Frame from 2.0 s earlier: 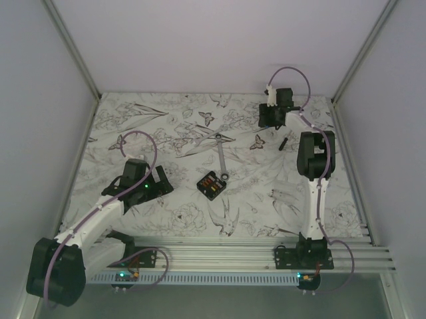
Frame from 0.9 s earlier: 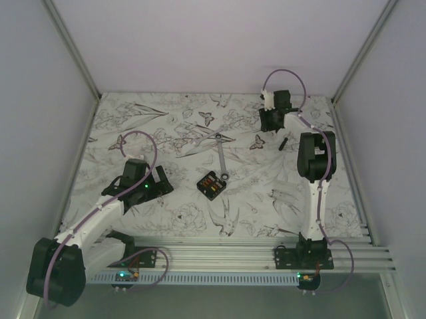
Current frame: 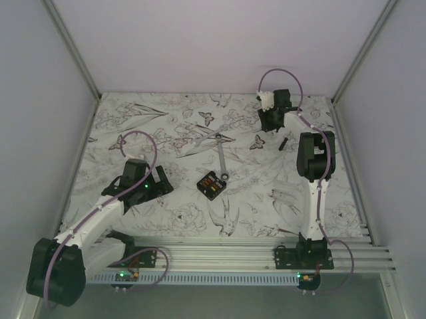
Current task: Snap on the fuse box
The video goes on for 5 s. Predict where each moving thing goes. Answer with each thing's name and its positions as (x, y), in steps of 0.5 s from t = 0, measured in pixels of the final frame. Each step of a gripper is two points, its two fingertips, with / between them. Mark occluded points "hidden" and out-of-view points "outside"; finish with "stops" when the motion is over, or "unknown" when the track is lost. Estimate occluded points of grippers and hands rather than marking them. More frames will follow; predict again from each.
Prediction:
robot's left gripper: (152, 196)/(172, 188) (152, 196)/(172, 188) (152, 196)/(172, 188) (154, 196)/(173, 188) (155, 195)/(175, 188) (156, 196)/(175, 188) (157, 196)/(176, 188) (166, 190)/(183, 182) (185, 171)/(197, 166) (202, 169)/(207, 166) (205, 168)/(208, 166)
robot's right gripper: (262, 130)/(267, 128) (261, 129)/(266, 127) (262, 132)/(265, 131) (255, 156)/(258, 155) (249, 179)/(252, 178) (246, 183)/(252, 180) (248, 183)/(252, 181) (244, 182)/(248, 181) (220, 177)/(223, 174) (208, 173)/(210, 170) (206, 171)/(208, 168)

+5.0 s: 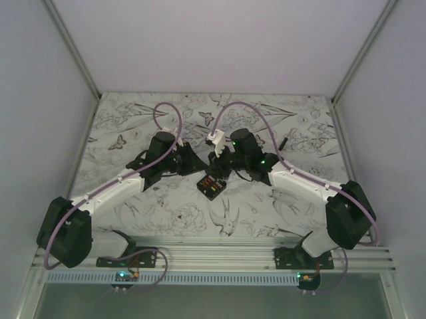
small blue fuse: hidden hidden (194, 163) (188, 155) (189, 154) (189, 155) (189, 158) (202, 165) hidden hidden hidden
robot's left gripper: (205, 168)/(208, 166) (205, 166)/(205, 165) (190, 159)/(191, 159) (185, 151)/(185, 151) (185, 151)/(186, 151) (186, 151)/(186, 151) (184, 156)/(186, 155) (166, 169)/(179, 166) (153, 184)/(174, 178) (149, 188)/(169, 179) (150, 189)/(169, 180)
robot's right gripper: (206, 171)/(208, 168) (203, 171)/(207, 165) (198, 162)/(203, 157) (190, 158)/(192, 156) (188, 157)/(189, 156) (189, 156)/(189, 155) (189, 159)/(189, 159) (203, 167)/(203, 167) (212, 181)/(212, 181) (213, 192)/(213, 192) (212, 190)/(212, 190)

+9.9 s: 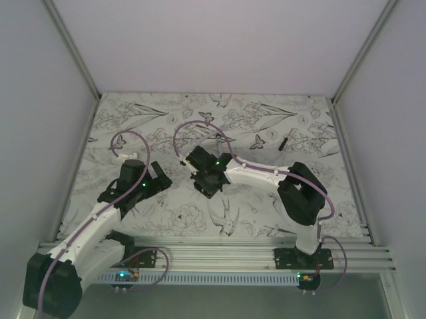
robot's right gripper: (209, 189)/(209, 189) (205, 189)/(205, 189) (206, 191)/(206, 191) (201, 189)/(201, 189) (205, 190)/(205, 190) (208, 191)/(208, 191) (215, 192)/(215, 192) (212, 191)/(214, 189) (217, 196)/(218, 195) stops

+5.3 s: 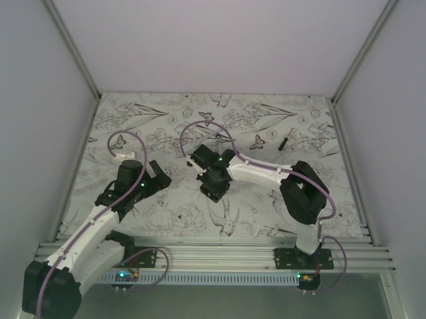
clear plastic cover: (284, 192) (284, 192) (284, 192) (284, 192) (284, 192) (284, 192) (284, 192) (284, 192) (284, 192) (282, 191) (265, 187)
robot's left gripper: (150, 188)/(169, 179) (150, 188)/(169, 179) (150, 188)/(169, 179) (150, 188)/(169, 179) (152, 190)/(171, 180) (158, 192)/(177, 182) (166, 191)/(185, 183) stops
robot's right gripper: (216, 193)/(216, 193) (216, 194)/(216, 194) (217, 195)/(217, 195) (214, 195)/(218, 192) (216, 181)/(225, 174) (235, 175)/(243, 172) (235, 186)/(243, 182) (230, 178)/(242, 172) (273, 176)/(295, 180) (276, 185)/(296, 193) (250, 179)/(271, 180)

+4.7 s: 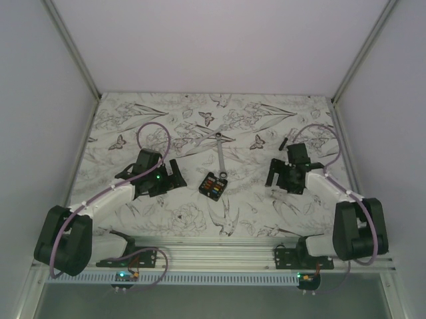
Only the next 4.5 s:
clear plastic cover: (278, 190) (254, 185) (241, 189) (249, 184) (253, 176) (248, 165) (245, 163) (248, 167) (251, 171) (252, 171)
robot's right gripper: (266, 185)/(287, 191) (241, 181)/(261, 177) (228, 201)/(247, 194) (238, 201)/(257, 196) (243, 177)/(263, 176) (239, 156)/(260, 154) (233, 154)/(254, 149) (246, 167)/(266, 161) (247, 162)/(269, 160) (246, 163)/(267, 162)

